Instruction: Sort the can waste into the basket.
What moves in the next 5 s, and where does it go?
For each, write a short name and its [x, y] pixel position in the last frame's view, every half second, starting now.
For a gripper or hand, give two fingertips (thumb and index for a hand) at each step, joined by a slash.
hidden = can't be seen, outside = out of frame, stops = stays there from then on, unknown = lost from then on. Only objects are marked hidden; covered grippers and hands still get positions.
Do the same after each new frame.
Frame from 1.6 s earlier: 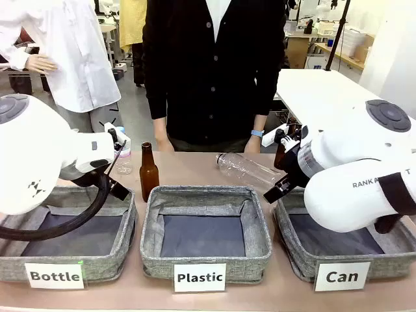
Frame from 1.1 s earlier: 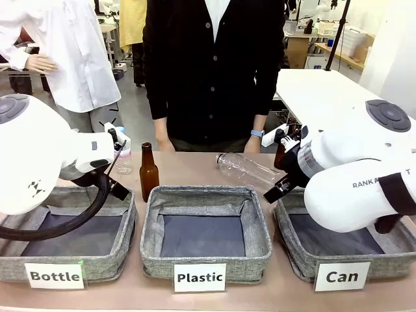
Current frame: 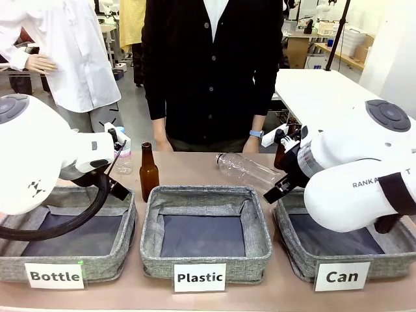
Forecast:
brown glass bottle: [150, 174] [150, 174] [150, 174] [150, 174] [150, 174] [150, 174] [153, 169] [158, 131] [112, 149] [92, 218] [95, 232]
hand on the left: [172, 154]/[166, 164] [171, 154]/[165, 164] [170, 154]/[164, 164] [169, 155]/[161, 164] [166, 160]/[146, 167] [164, 166]/[131, 170] [164, 170]/[139, 177] [155, 120]/[155, 144] [122, 136]/[104, 146] [114, 202]/[84, 216] [114, 227]/[85, 224]
robot's left gripper: [124, 198]/[101, 183] [123, 198]/[101, 188] [17, 127]/[18, 153] outside outside outside stops
robot's right gripper: [286, 183]/[265, 199] [286, 177]/[263, 181] [374, 145]/[373, 113] outside outside outside outside outside/[404, 145] outside/[386, 148] [403, 152]/[375, 155] [363, 157]/[352, 170]

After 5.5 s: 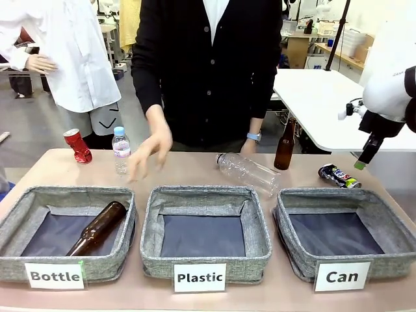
brown glass bottle: [285, 146] [285, 146] [285, 146] [285, 146] [285, 146] [285, 146] [285, 146] [285, 146] [278, 140] [259, 125] [231, 124]
crushed black Pepsi can: [339, 177] [339, 177] [339, 177] [339, 177] [339, 177] [340, 178] [342, 177] [347, 168] [358, 159] [376, 159] [386, 182]
hand on the left: [159, 168]/[131, 181] [154, 163]/[135, 174] [150, 157]/[139, 168] [150, 154]/[144, 164] [156, 154]/[151, 164] [166, 154]/[161, 163] [173, 154]/[167, 164] [170, 155]/[164, 164] [169, 155]/[163, 164] [169, 155]/[163, 164] [197, 124]/[200, 144]
hand on the right: [240, 157]/[244, 167] [236, 156]/[241, 165] [232, 154]/[237, 164] [230, 154]/[235, 163] [234, 155]/[238, 165] [240, 154]/[245, 161] [254, 144]/[268, 149] [273, 138]/[299, 144] [278, 140]/[293, 148] [272, 123]/[256, 146] [238, 120]/[220, 140]
robot's right gripper: [366, 153]/[357, 168] [364, 156]/[355, 170] [352, 164]/[342, 178] [340, 165]/[330, 179] [339, 172]/[329, 186] [336, 179]/[332, 185] [335, 181]/[332, 185] [334, 181]/[334, 181] [346, 156]/[346, 156] [355, 178]/[355, 178] [371, 209]/[371, 209]

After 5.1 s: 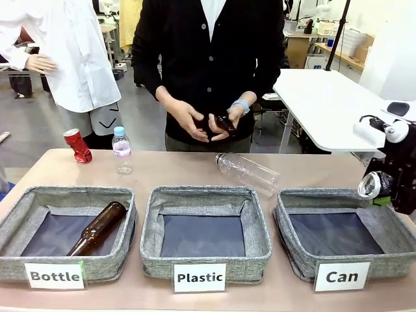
brown glass bottle: [225, 124] [209, 129] [174, 137] [99, 176] [74, 220] [81, 226] stops
crushed black Pepsi can: [387, 187] [377, 201] [351, 249] stops
hand on the left: [202, 118]/[207, 140] [215, 112]/[209, 144] [181, 121]/[169, 145] [112, 157]/[82, 175] [80, 210]/[61, 208] [92, 182]/[75, 185] [181, 141]/[174, 145] [175, 150]/[170, 159] [166, 153]/[161, 163] [163, 153]/[157, 163] [159, 153]/[153, 163]
hand on the right: [231, 119]/[213, 139] [219, 124]/[215, 148] [223, 123]/[219, 141] [239, 152]/[244, 160] [247, 155]/[252, 165] [248, 156]/[252, 166] [254, 157]/[257, 167] [245, 156]/[249, 166] [241, 155]/[246, 165] [239, 155]/[244, 164] [237, 154]/[242, 164]
robot's left gripper: outside outside outside outside outside outside outside outside outside outside [16, 155]/[10, 179]
robot's right gripper: [370, 208]/[373, 211] [363, 201]/[371, 211] [361, 192]/[379, 215] [361, 175]/[371, 188] [406, 155]/outside [389, 154]/[403, 147] [393, 154]/[407, 148] stops

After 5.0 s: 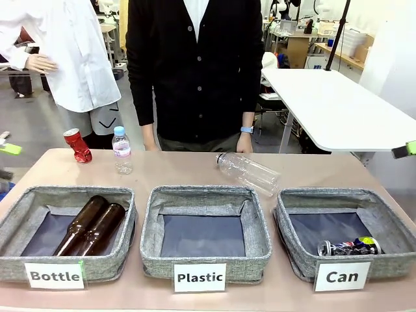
small plastic bottle with blue cap: [122, 151] [122, 151] [122, 151] [122, 151] [121, 151] [137, 141] [166, 156] [196, 179] [216, 248] [220, 254] [219, 250]
hand on the left: [159, 153]/[153, 163] [164, 153]/[159, 163] [153, 146]/[137, 150] [142, 139]/[116, 136] [132, 151]/[109, 153] [141, 135]/[128, 152] [167, 146]/[155, 165] [198, 166]/[184, 183] [197, 159]/[187, 183] [189, 141]/[180, 155] [173, 154]/[167, 162]
hand on the right: [237, 154]/[242, 164] [235, 155]/[240, 165] [238, 156]/[243, 166] [241, 157]/[245, 166] [242, 156]/[247, 166] [241, 156]/[246, 166] [243, 155]/[248, 165] [246, 154]/[250, 164] [246, 155]/[250, 164] [243, 155]/[247, 165] [237, 155]/[241, 165]
robot's left gripper: [16, 155]/[10, 179] [30, 136]/[28, 143] [31, 142]/[29, 150] [34, 124]/[24, 128] [51, 132]/[41, 133] [30, 130]/[28, 130] outside outside/[2, 129] [40, 149]/[38, 146] [61, 152]/[53, 146] [63, 153]/[55, 147]

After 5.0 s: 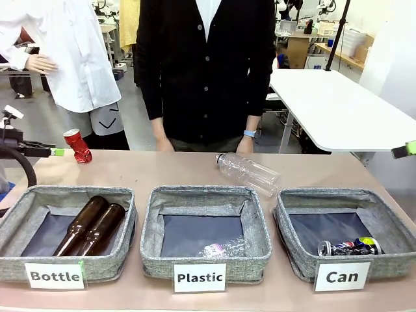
crushed red can: [78, 146] [78, 146] [78, 146] [78, 146] [78, 146] [77, 144] [76, 141] [57, 145] [25, 152] [7, 158] [42, 160]
small plastic bottle with blue cap: [219, 250] [219, 250] [219, 250] [219, 250] [219, 250] [219, 250] [219, 250] [219, 250] [219, 250] [217, 250] [208, 250]
large clear plastic bottle: [248, 173] [248, 173] [248, 173] [248, 173] [248, 173] [245, 169] [241, 164] [234, 163] [223, 165] [215, 171] [213, 195]
hand on the left: [173, 154]/[167, 162] [161, 154]/[155, 163] [157, 154]/[151, 164] [160, 154]/[154, 164] [167, 155]/[161, 164] [171, 154]/[166, 164] [174, 154]/[168, 164] [174, 154]/[169, 164] [172, 154]/[167, 163] [170, 154]/[164, 163] [167, 154]/[161, 164]
hand on the right: [237, 155]/[241, 165] [235, 155]/[239, 165] [234, 155]/[239, 165] [238, 156]/[242, 165] [237, 152]/[243, 159] [238, 151]/[241, 162] [239, 150]/[238, 168] [235, 151]/[231, 172] [228, 151]/[220, 176] [222, 151]/[213, 176] [223, 147]/[219, 165]
robot's left gripper: [63, 153]/[55, 147] [65, 153]/[56, 147] [75, 153]/[68, 146] [82, 154]/[76, 147] [86, 154]/[81, 147] [90, 149]/[89, 148] [89, 148]/[88, 146] [60, 126]/[61, 124] outside [5, 154]/[14, 151] [124, 171]/[130, 169]

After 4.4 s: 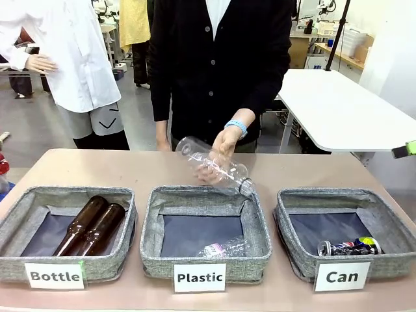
crushed red can: [0, 158] [35, 160] [69, 162] [97, 161] [137, 160] [234, 182] [286, 198] [290, 198] [318, 193] [337, 192] [334, 207]
small plastic bottle with blue cap: [219, 250] [210, 250] [201, 250] [194, 250] stops
large clear plastic bottle: [215, 166] [213, 190] [211, 214] [210, 233] stops
hand on the left: [171, 153]/[165, 163] [167, 154]/[162, 164] [164, 154]/[159, 165] [160, 155]/[155, 165] [158, 155]/[152, 165] outside outside outside outside [176, 155]/[170, 164] [177, 155]/[171, 164]
hand on the right: [222, 152]/[212, 179] [223, 148]/[218, 167] [223, 144]/[224, 156] [227, 144]/[233, 151] [240, 155]/[244, 165] [239, 156]/[243, 166] outside outside outside [254, 156]/[258, 166] [255, 156]/[259, 166]
robot's left gripper: outside/[3, 147] [112, 172]/[119, 169] [105, 167]/[110, 165] [106, 165]/[111, 163] [135, 160]/[140, 156] [253, 210]/[257, 200] [299, 213]/[302, 204] [291, 214]/[295, 205] [339, 193]/[339, 185] [342, 205]/[342, 198] [343, 214]/[342, 190]
robot's right gripper: [393, 154]/[407, 148] [393, 155]/[407, 148] [393, 155]/[407, 148] [393, 155]/[407, 148] [393, 155]/[407, 148] outside outside outside stops

